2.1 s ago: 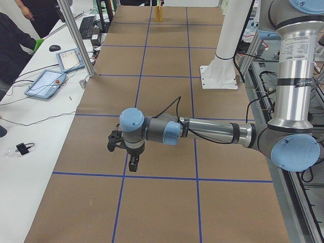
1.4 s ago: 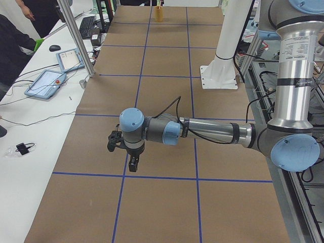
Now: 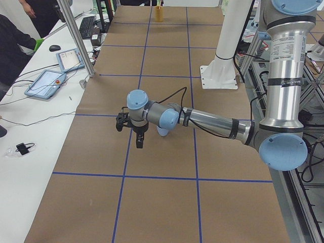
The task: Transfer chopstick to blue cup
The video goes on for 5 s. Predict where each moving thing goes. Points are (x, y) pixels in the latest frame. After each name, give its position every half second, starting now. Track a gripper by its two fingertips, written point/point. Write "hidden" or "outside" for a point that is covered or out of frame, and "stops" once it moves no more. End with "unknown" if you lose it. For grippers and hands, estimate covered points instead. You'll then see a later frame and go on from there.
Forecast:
blue cup: (163, 128) (163, 128) (163, 128) (163, 128) (163, 128) (158, 115) (151, 101) (144, 86) (144, 71) (146, 64) (148, 68)
robot's left gripper: (141, 147)/(143, 132) (153, 131)/(153, 117) (159, 132)/(160, 119) (160, 136)/(161, 123) (162, 136)/(162, 123) (163, 131)/(163, 129) (158, 123)/(158, 122) (143, 92)/(143, 92) (146, 66)/(146, 66) (149, 66)/(148, 66) (150, 70)/(150, 70)

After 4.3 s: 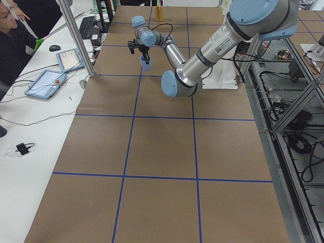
blue cup: (145, 63) (147, 66) (149, 70) stops
robot's left gripper: (148, 64)/(147, 64) (150, 68)/(150, 68) (150, 72)/(150, 72) (151, 69)/(149, 64) (148, 73)/(146, 64) (146, 78)/(145, 69) stops
robot's right gripper: (162, 3)/outside (160, 2)/outside (159, 2)/outside (160, 2)/outside (160, 2)/outside outside outside (165, 0)/outside outside outside outside

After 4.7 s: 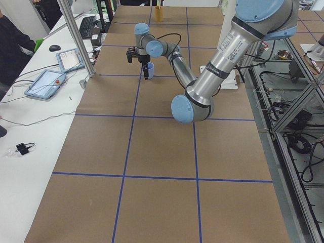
pink chopstick: (159, 9) (158, 8) (157, 8) (157, 6) (156, 5) (155, 4) hidden (140, 2) (141, 11) (147, 24) (152, 37)
robot's left gripper: (146, 80)/(145, 71) (147, 80)/(145, 71) (147, 79)/(145, 70) (147, 78)/(145, 69) (147, 79)/(146, 70) (148, 79)/(146, 70) (149, 80)/(147, 70) (148, 83)/(146, 73) (141, 91)/(141, 81) (135, 104)/(137, 93) (132, 110)/(134, 99)
robot's right gripper: outside outside outside outside outside outside outside outside outside (155, 14)/(154, 13) (160, 27)/(159, 27)

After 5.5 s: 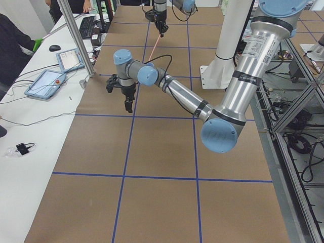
pink chopstick: (154, 48) (154, 54) (154, 61) (153, 64) stops
robot's left gripper: (131, 112)/(133, 101) (130, 113)/(133, 101) (130, 113)/(133, 102) (130, 113)/(132, 102) (129, 113)/(132, 102) (129, 115)/(132, 103) (125, 127)/(129, 114) (128, 152)/(134, 137) (136, 167)/(141, 151) (138, 173)/(142, 156) (139, 177)/(142, 159)
robot's right gripper: (162, 37)/(162, 37) (163, 44)/(162, 44) (162, 50)/(161, 49) (162, 52)/(159, 50) (158, 44)/(153, 38) (149, 18)/(147, 13) (151, 2)/outside outside (160, 1)/outside stops

